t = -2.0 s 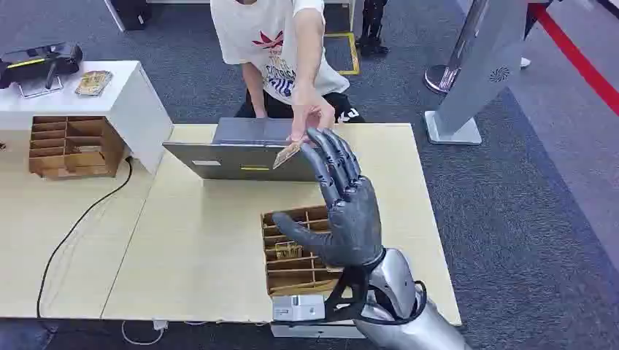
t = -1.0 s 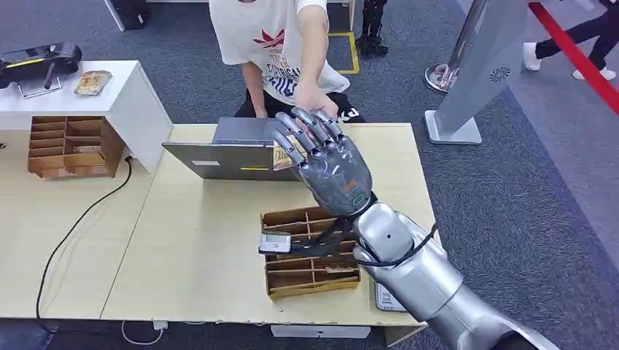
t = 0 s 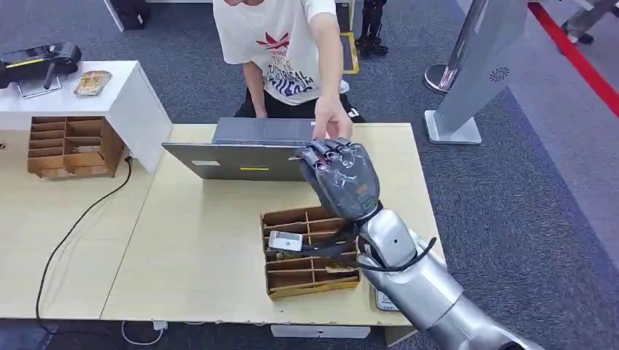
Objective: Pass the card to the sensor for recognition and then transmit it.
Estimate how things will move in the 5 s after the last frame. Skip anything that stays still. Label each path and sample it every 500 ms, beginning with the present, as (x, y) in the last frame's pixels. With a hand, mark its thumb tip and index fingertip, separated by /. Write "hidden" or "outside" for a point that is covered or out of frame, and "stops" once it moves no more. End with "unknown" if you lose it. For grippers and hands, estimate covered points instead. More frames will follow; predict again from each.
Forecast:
gold printed card: (310, 158) (325, 169) (338, 184) (362, 209) (388, 232) (399, 247) (399, 254) (403, 256) (406, 262) (409, 266) (411, 269)
five-fingered robot hand: (303, 163)/(299, 153) (334, 169)/(331, 158) (356, 182)/(352, 171) (379, 207)/(379, 196) (403, 230)/(406, 220) (412, 246)/(416, 235) (411, 252)/(415, 241) (415, 253)/(417, 242) (418, 258)/(418, 247) (421, 263)/(417, 252) (421, 266)/(415, 256)
human hand on the right: (318, 141)/(335, 144) (332, 134)/(339, 141) (281, 115)/(284, 128) (284, 114)/(288, 127) (285, 114)/(290, 127) (285, 114)/(290, 128) (284, 114)/(289, 126) (284, 116)/(290, 128) (287, 114)/(291, 127) stops

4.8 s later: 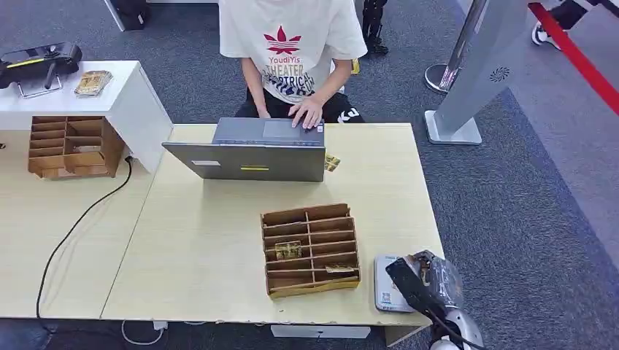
five-fingered robot hand: (422, 266)/(417, 255) (419, 267)/(413, 257) (412, 266)/(407, 257) (404, 265)/(400, 257) (404, 266)/(399, 259) (404, 267)/(399, 261) (403, 269)/(399, 262) stops

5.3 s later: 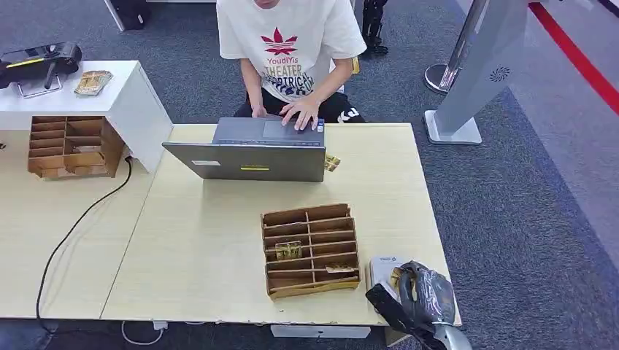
gold printed card: (405, 277) (405, 277) (406, 277) (406, 277) (406, 277) (406, 277) (407, 283) (408, 284) (412, 282) (415, 265) (408, 246)
five-fingered robot hand: (405, 274)/(400, 267) (405, 274)/(400, 267) (406, 274)/(401, 267) (406, 274)/(401, 267) (406, 274)/(401, 267) (406, 274)/(401, 267) (407, 280)/(404, 273) (410, 281)/(406, 273) (417, 279)/(414, 270) (429, 265)/(426, 255) (426, 247)/(422, 235)
human hand on the right: (281, 114)/(283, 125) (283, 114)/(286, 125) (296, 120)/(301, 131) (308, 125)/(316, 138) (320, 131)/(331, 144) stops
human hand on the left: (266, 113)/(262, 121) (266, 113)/(262, 121) (267, 114)/(263, 121) (268, 114)/(264, 121) (269, 115)/(265, 121) (281, 111)/(270, 119) (289, 115)/(272, 119) (282, 114)/(271, 119) (279, 117)/(270, 121) (273, 116)/(268, 121) (272, 116)/(268, 121)

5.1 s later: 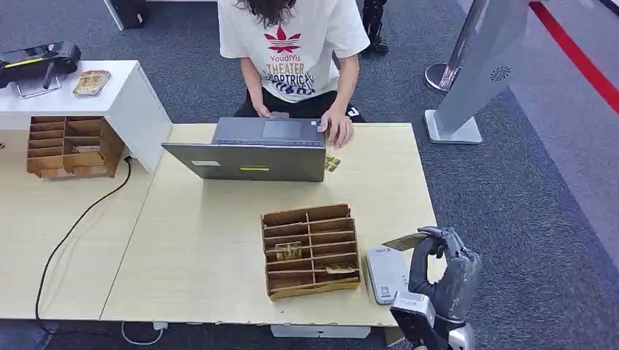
gold printed card: (406, 242) (357, 181) (299, 133) (262, 117) (264, 114) (274, 110) hidden (397, 152) (392, 155) (387, 155) (386, 153)
five-fingered robot hand: (425, 243)/(421, 231) (376, 179)/(371, 166) (317, 127)/(310, 115) (277, 109)/(269, 97) (278, 106)/(270, 95) (283, 118)/(287, 82) (287, 140)/(315, 74) (299, 168)/(349, 95) (337, 194)/(358, 160) (357, 222)/(353, 213) (345, 256)/(345, 239)
human hand on the right: (320, 131)/(331, 144) (323, 126)/(336, 134) (303, 117)/(313, 122) (269, 117)/(277, 122) (266, 125)/(276, 123) (273, 121)/(286, 111) (326, 112)/(337, 111) (377, 131)/(385, 137) (384, 152)/(395, 154) stops

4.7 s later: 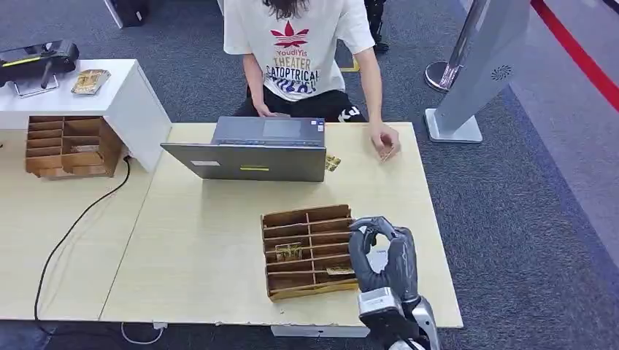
gold printed card: (386, 153) (387, 154) (387, 154) (386, 154) (386, 155) (387, 157) (387, 159) (378, 154) (373, 151) (372, 146) (370, 146)
five-fingered robot hand: (357, 234)/(352, 226) (338, 270)/(340, 247) (334, 277)/(333, 274) (322, 279)/(324, 273) (325, 279)/(326, 271) (329, 279)/(328, 270) (332, 279)/(330, 269) (333, 280)/(332, 264) (334, 279)/(331, 256) (336, 271)/(331, 247) (339, 269)/(333, 251)
human hand on the right: (381, 152)/(391, 155) (381, 152)/(391, 156) (381, 153)/(391, 156) (381, 153)/(390, 156) (381, 152)/(390, 155) (381, 151)/(391, 154) (381, 150)/(392, 154) (378, 146)/(387, 152) (376, 144)/(382, 151) stops
human hand on the left: (276, 115)/(268, 120) (287, 115)/(272, 119) (289, 115)/(273, 119) (285, 115)/(272, 119) (284, 115)/(271, 119) (283, 115)/(271, 119) (281, 115)/(271, 119) (275, 116)/(267, 120) (269, 114)/(264, 121) stops

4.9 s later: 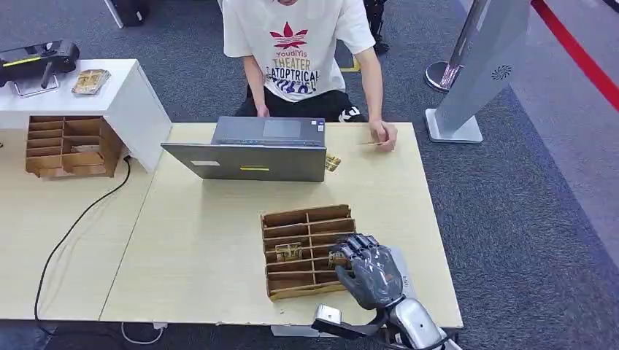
gold printed card: (372, 144) (363, 155) (361, 156) (359, 155) (358, 155) (359, 155) (360, 155) (359, 156) (357, 160) (363, 156) (356, 158)
brown wooden organizer: (309, 250) (309, 250) (310, 251) (313, 249) (315, 246) (316, 241) stops
gold printed card: (288, 250) (288, 250) (290, 250) (292, 245) (294, 240) (296, 234) stops
gold printed card: (329, 161) (329, 161) (329, 161) (329, 161) (329, 161) (329, 161) (329, 161) (329, 161) (329, 161) (340, 159) (348, 159)
five-fingered robot hand: (339, 269)/(333, 250) (339, 271)/(334, 252) (344, 268)/(339, 257) (344, 266)/(340, 256) (344, 265)/(341, 254) (348, 245)/(346, 236) (356, 220)/(356, 212) (348, 220)/(349, 205) (325, 235)/(323, 223) (316, 237)/(316, 226) (314, 238)/(314, 226)
human hand on the right: (376, 141)/(380, 147) (368, 149)/(376, 159) (354, 148)/(362, 153) (352, 150)/(361, 155) (351, 151)/(361, 157) (351, 152)/(365, 160) (352, 152)/(366, 159) (351, 155)/(362, 159) (350, 156)/(355, 163) (339, 150)/(350, 161) (347, 159)/(354, 162)

